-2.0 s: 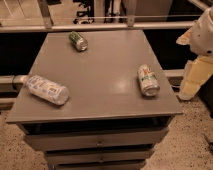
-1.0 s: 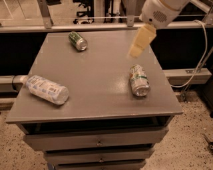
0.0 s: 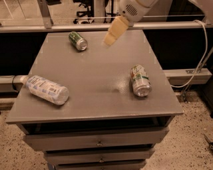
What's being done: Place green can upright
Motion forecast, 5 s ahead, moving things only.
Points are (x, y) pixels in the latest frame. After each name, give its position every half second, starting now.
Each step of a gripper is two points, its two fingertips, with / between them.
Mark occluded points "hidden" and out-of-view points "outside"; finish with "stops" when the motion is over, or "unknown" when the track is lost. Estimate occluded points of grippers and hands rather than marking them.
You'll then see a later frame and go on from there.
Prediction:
green can: (78, 41) (78, 41) (78, 41) (78, 41) (78, 41) (78, 41) (78, 41) (78, 41) (78, 41) (78, 40) (80, 32)
white 7up can: (141, 81) (144, 80) stops
robot gripper: (105, 46)/(118, 14) (78, 41)/(99, 17) (63, 39)/(87, 20) (58, 40)/(83, 24) (59, 42)/(84, 27) (61, 45)/(84, 31) (61, 47)/(83, 33) (62, 49)/(82, 34) (65, 48)/(81, 37) (69, 46)/(80, 37) (71, 37)/(82, 29)

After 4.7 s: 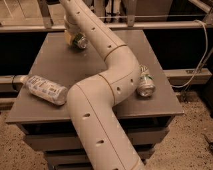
green can: (78, 39) (83, 29) (92, 19) (105, 20) (116, 27) (121, 35) (124, 40) (125, 42) (129, 42) (135, 41) (137, 42)
robot gripper: (70, 44)/(80, 36) (74, 33)/(84, 25) (82, 22)/(92, 14) (95, 23)/(104, 14) (105, 29)/(113, 19) (111, 36)/(118, 26) (115, 42)/(121, 31) (116, 44)/(122, 33) (121, 44)/(127, 33) (128, 42)/(133, 32) (130, 43)/(135, 34)

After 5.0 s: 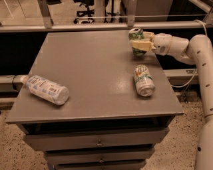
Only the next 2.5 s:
green can: (137, 42) (137, 44) (137, 46) stops
robot gripper: (130, 43)/(135, 34) (130, 45)/(135, 36) (130, 47)/(136, 37) (130, 50)/(136, 39) (139, 52)/(146, 37) (153, 55)/(160, 32)

